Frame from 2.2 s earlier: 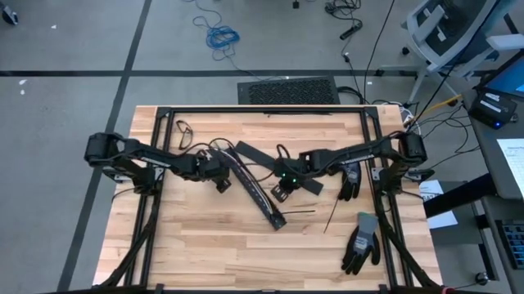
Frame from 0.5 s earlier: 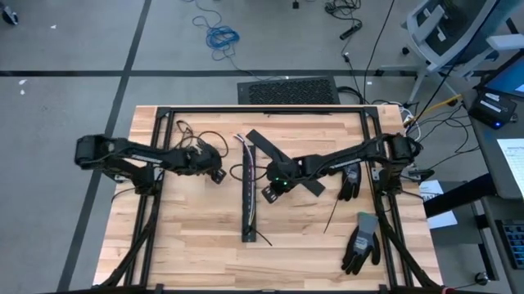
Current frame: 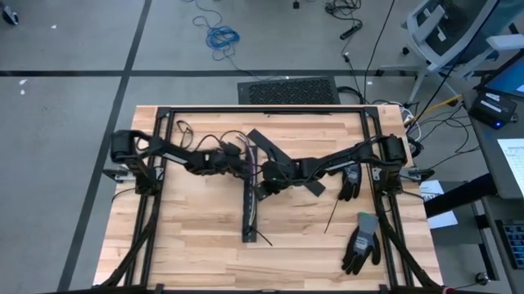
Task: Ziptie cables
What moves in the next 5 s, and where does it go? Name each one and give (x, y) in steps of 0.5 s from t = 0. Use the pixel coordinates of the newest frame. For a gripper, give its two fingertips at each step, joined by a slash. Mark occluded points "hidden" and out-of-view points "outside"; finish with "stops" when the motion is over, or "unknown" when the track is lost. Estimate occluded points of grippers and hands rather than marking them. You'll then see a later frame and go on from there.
black slotted cable duct: (250, 193) (258, 205) (258, 205) (258, 205) (258, 205) (257, 205) (252, 203) (243, 197) (233, 192) (228, 189) (228, 188)
flat black duct cover: (287, 163) (292, 159) (294, 159) (295, 159) (296, 159) stops
bundle of colored wires: (251, 181) (262, 195) (263, 196) (264, 196) (263, 196) (263, 196) (259, 194) (251, 190) (243, 186) (237, 184) (238, 184)
black zip tie: (258, 234) (251, 252) (251, 252) (249, 252) (246, 251) (242, 250) (233, 246) (215, 237) (197, 228) (187, 223) (186, 219)
robot's left gripper: (245, 164)/(245, 164) (260, 175)/(260, 175) (251, 166)/(251, 166) (257, 184)/(257, 184) (275, 195)/(275, 195) (276, 200)/(276, 200) (262, 205)/(262, 205) (246, 192)/(246, 192) (237, 185)/(237, 185) (229, 194)/(229, 194) (220, 215)/(220, 215)
robot's right gripper: (257, 191)/(257, 191) (251, 196)/(251, 196) (272, 157)/(272, 157) (264, 154)/(264, 154) (263, 153)/(263, 153) (266, 154)/(266, 154) (279, 160)/(279, 160) (286, 170)/(286, 170) (263, 152)/(263, 152) (256, 147)/(256, 147) (250, 152)/(250, 152)

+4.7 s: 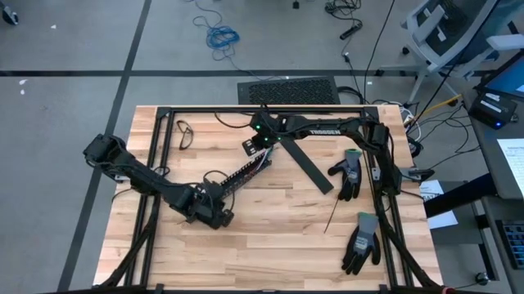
black slotted cable duct: (228, 189) (229, 187) (232, 186) (233, 187) (234, 189) (236, 187) (242, 176) stops
bundle of colored wires: (237, 184) (239, 184) (244, 185) (246, 188) (248, 191) (252, 190) (255, 180) stops
black zip tie: (187, 223) (185, 216) (182, 201) (181, 195) (181, 188) (183, 183) (186, 171) stops
robot's left gripper: (225, 203)/(225, 203) (216, 213)/(216, 213) (208, 207)/(208, 207) (211, 197)/(211, 197) (219, 198)/(219, 198) (243, 195)/(243, 195) (258, 183)/(258, 183) (249, 131)/(249, 131) (231, 125)/(231, 125) stops
robot's right gripper: (252, 145)/(252, 145) (251, 155)/(251, 155) (263, 170)/(263, 170) (265, 187)/(265, 187) (264, 158)/(264, 158) (278, 124)/(278, 124) (295, 121)/(295, 121) (284, 138)/(286, 137) (283, 153)/(295, 147) (285, 147)/(298, 139) (287, 157)/(298, 148)

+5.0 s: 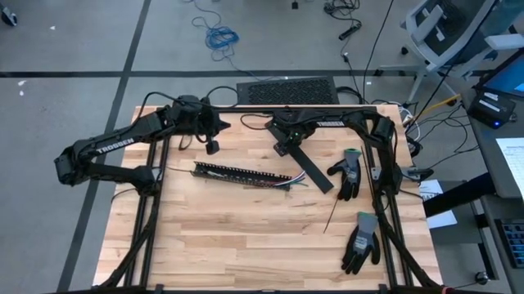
flat black duct cover: (299, 156) (300, 155) (299, 155) (298, 154) (294, 161) (288, 172) (284, 180) (282, 185) (280, 184) stops
robot's left gripper: (230, 126)/(230, 126) (230, 125)/(230, 125) (230, 125)/(230, 125) (230, 125)/(230, 125) (227, 125)/(227, 125) (213, 105)/(213, 105) (212, 120)/(212, 120) (207, 134)/(207, 134) stops
robot's right gripper: (287, 157)/(298, 148) (290, 156)/(296, 151) (289, 155)/(296, 149) (285, 150)/(292, 144) (284, 144)/(290, 137) (274, 166)/(279, 157) (268, 180)/(271, 171) (267, 186)/(270, 176) (266, 186)/(268, 176) stops

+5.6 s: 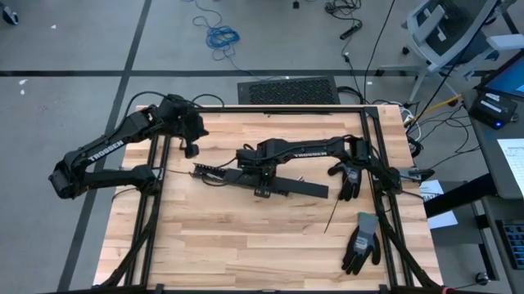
robot's left gripper: (207, 134)/(207, 134) (207, 133)/(207, 133) (207, 134)/(207, 134) (207, 134)/(207, 134) (208, 129)/(208, 129) (205, 137)/(205, 137) (203, 141)/(203, 141) (204, 141)/(204, 141) (204, 141)/(204, 141) (207, 145)/(207, 145) (209, 144)/(209, 144)

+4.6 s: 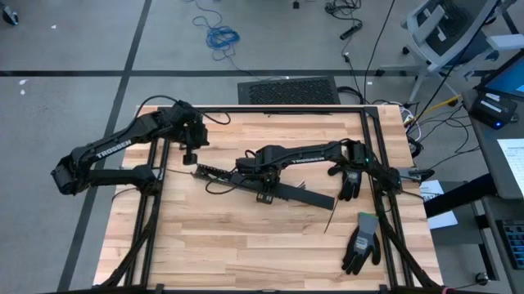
flat black duct cover: (282, 190) (281, 189) (284, 192) (287, 194) (291, 193) (291, 188) (292, 193) stops
robot's right gripper: (269, 192)/(271, 182) (267, 191)/(270, 181) (270, 195)/(273, 184) (275, 197)/(277, 186) (277, 195)/(279, 185) stops

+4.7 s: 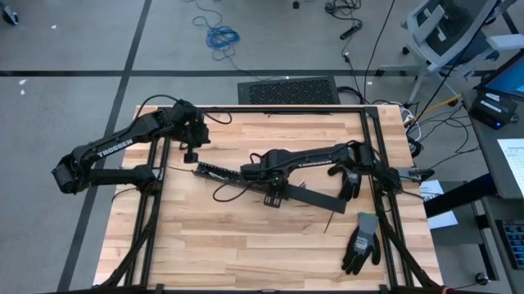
flat black duct cover: (294, 193) (296, 195) (294, 194) (296, 194) (291, 189) (294, 190) (297, 191) (299, 194) (302, 198) stops
robot's right gripper: (278, 193)/(281, 183) (280, 196)/(283, 186) (279, 194)/(281, 184) (282, 195)/(285, 185) (278, 191)/(280, 180) (282, 190)/(283, 179) (284, 194)/(285, 184) (286, 197)/(287, 187) (288, 200)/(290, 190) (284, 200)/(287, 190) (290, 201)/(292, 191)

